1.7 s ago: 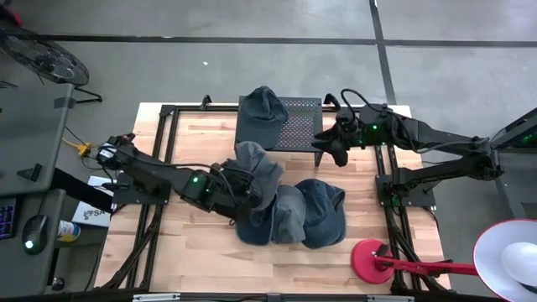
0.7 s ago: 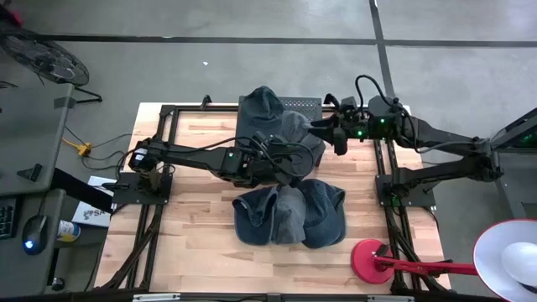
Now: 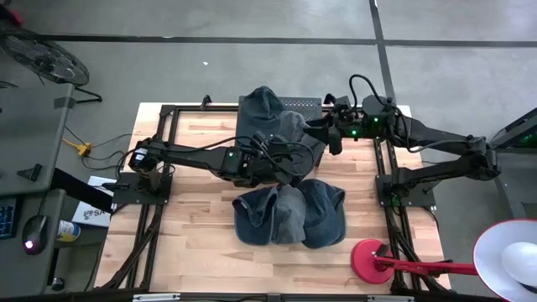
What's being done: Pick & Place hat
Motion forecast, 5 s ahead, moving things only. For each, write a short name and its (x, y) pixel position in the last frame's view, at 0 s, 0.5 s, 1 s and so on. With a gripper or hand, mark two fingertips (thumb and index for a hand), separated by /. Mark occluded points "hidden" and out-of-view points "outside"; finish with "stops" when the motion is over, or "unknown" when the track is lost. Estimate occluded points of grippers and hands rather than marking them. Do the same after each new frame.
gray baseball cap: (296, 146) (296, 142) (295, 138) (294, 135) (293, 134) (292, 134) (293, 134) (298, 134) (306, 131) (307, 133) (305, 129)
robot's left gripper: (293, 147)/(293, 147) (292, 146)/(292, 146) (290, 140)/(290, 140) (288, 135)/(288, 135) (288, 135)/(288, 135) (288, 135)/(288, 135) (288, 135)/(288, 135) (286, 134)/(291, 139) (277, 123)/(283, 132) (264, 122)/(268, 132) (262, 117)/(263, 127)
robot's right gripper: (303, 130)/(304, 124) (311, 121)/(312, 117) (317, 112)/(319, 107) (304, 118)/(308, 105) (296, 121)/(301, 109) (297, 117)/(299, 112) (295, 116)/(295, 115) (300, 114)/(301, 113) (309, 125)/(309, 124) (309, 121)/(309, 120) (305, 114)/(305, 113)

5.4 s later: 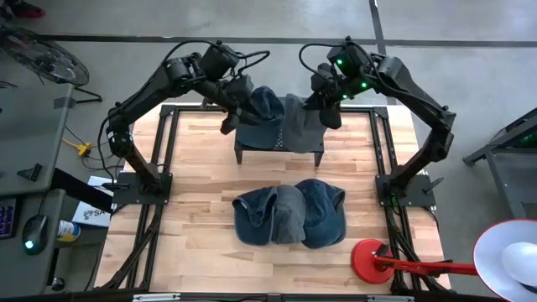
human hand: outside outside outside outside (354, 292)/(370, 285) (351, 284)/(363, 275) (348, 284)/(359, 275) outside outside outside outside
robot's left gripper: (260, 117)/(259, 125) (265, 116)/(263, 124) (265, 116)/(264, 124) (266, 112)/(265, 120) (266, 112)/(266, 120) (268, 108)/(268, 116) (268, 105)/(268, 114) (268, 105)/(268, 114) (266, 105)/(267, 113) (253, 116)/(256, 122) (253, 145)/(258, 151)
robot's right gripper: (303, 107)/(303, 106) (297, 102)/(297, 101) (296, 110)/(296, 109) (294, 100)/(294, 99) (292, 96)/(292, 95) (290, 97)/(290, 96) (291, 100)/(290, 98) (293, 102)/(294, 94) (301, 98)/(304, 86) (309, 105)/(314, 94) (312, 116)/(316, 104)

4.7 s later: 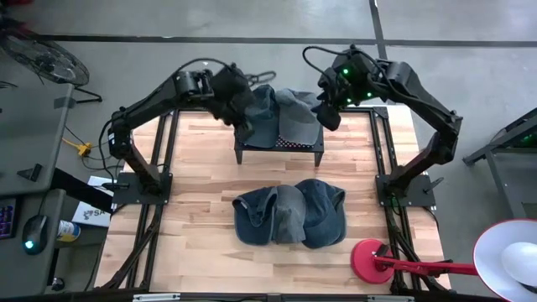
blue baseball cap: (256, 216) (256, 216) (256, 216) (256, 216) (256, 216) (256, 216) (254, 216) (257, 214) (277, 208) (294, 199) (303, 179)
robot's left gripper: (251, 125)/(255, 131) (255, 155)/(261, 162) (260, 185)/(266, 191) (266, 197)/(273, 201) (271, 193)/(280, 199) (267, 194)/(280, 201) (263, 205)/(274, 210) (266, 212)/(267, 212) (275, 208)/(275, 208) (290, 209)/(290, 209) (299, 187)/(299, 188)
robot's right gripper: (311, 111)/(316, 100) (314, 116)/(318, 104) (331, 132)/(335, 120) (342, 164)/(347, 152) (347, 208)/(350, 195) (349, 224)/(350, 210) (348, 224)/(349, 210) (346, 224)/(347, 210) (346, 225)/(347, 211) (335, 232)/(333, 216) (335, 204)/(337, 187)

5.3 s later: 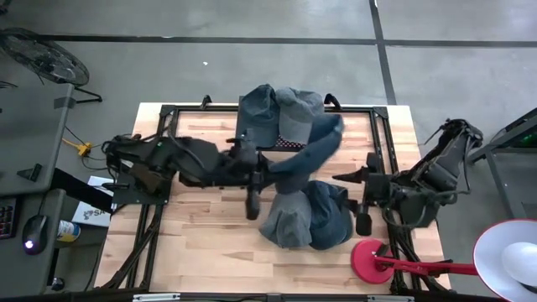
blue baseball cap: (305, 157) (304, 196) (306, 202) (310, 203) (310, 195) (309, 177) (308, 161) (306, 154) (302, 153) (299, 155) (299, 156)
robot's left gripper: (293, 172)/(293, 173) (269, 211)/(269, 213) (270, 210)/(270, 211) (275, 200)/(274, 202) (281, 173)/(280, 183) (269, 155)/(271, 177) (259, 144)/(262, 165) (268, 139)/(270, 161) (278, 135)/(280, 154) stops
robot's right gripper: (329, 195)/(333, 179) (317, 201)/(315, 182) (322, 211)/(316, 192) (322, 210)/(319, 203) (319, 203)/(319, 202) (321, 184)/(321, 184) (323, 184)/(323, 184) (322, 177)/(322, 177) (316, 174)/(316, 174) (314, 178)/(314, 178) (314, 178)/(314, 178)

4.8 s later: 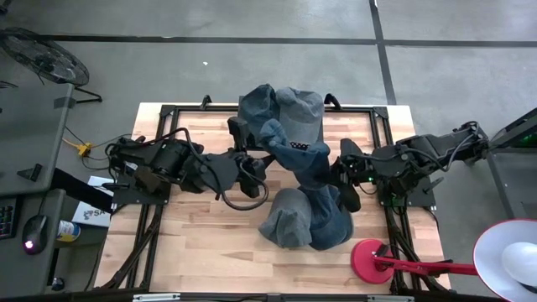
blue baseball cap: (299, 156) (299, 156) (295, 150) (248, 151) (258, 117) (258, 118) (257, 117) (252, 119) (249, 123) (253, 119) (255, 117)
robot's left gripper: (274, 135)/(276, 154) (275, 140)/(276, 149) (273, 144)/(273, 144) (246, 127)/(246, 127) (239, 95)/(239, 95) (243, 96)/(243, 96) (241, 97)/(241, 97) (233, 101)/(233, 101) (233, 104)/(233, 104) (239, 99)/(239, 99) (244, 97)/(244, 97)
robot's right gripper: (314, 178)/(314, 178) (314, 178)/(314, 178) (314, 173)/(314, 171) (315, 156)/(318, 149) (317, 132)/(322, 124) (319, 121)/(324, 114) (322, 115)/(327, 108) (324, 111)/(330, 106) stops

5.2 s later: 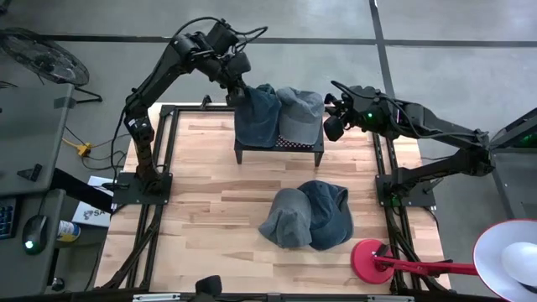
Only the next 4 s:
robot's left gripper: (249, 93)/(249, 93) (253, 92)/(253, 92) (258, 90)/(258, 90) (262, 95)/(262, 95) (261, 90)/(263, 93) (255, 83)/(260, 92) (246, 75)/(253, 84) (245, 94)/(252, 104) (248, 125)/(254, 138)
robot's right gripper: (324, 108)/(331, 103) (326, 106)/(332, 101) (328, 106)/(335, 101) (322, 109)/(328, 104) (320, 107)/(327, 102) (316, 112)/(323, 107) (318, 116)/(323, 109) (325, 126)/(329, 119) (329, 149)/(333, 143)

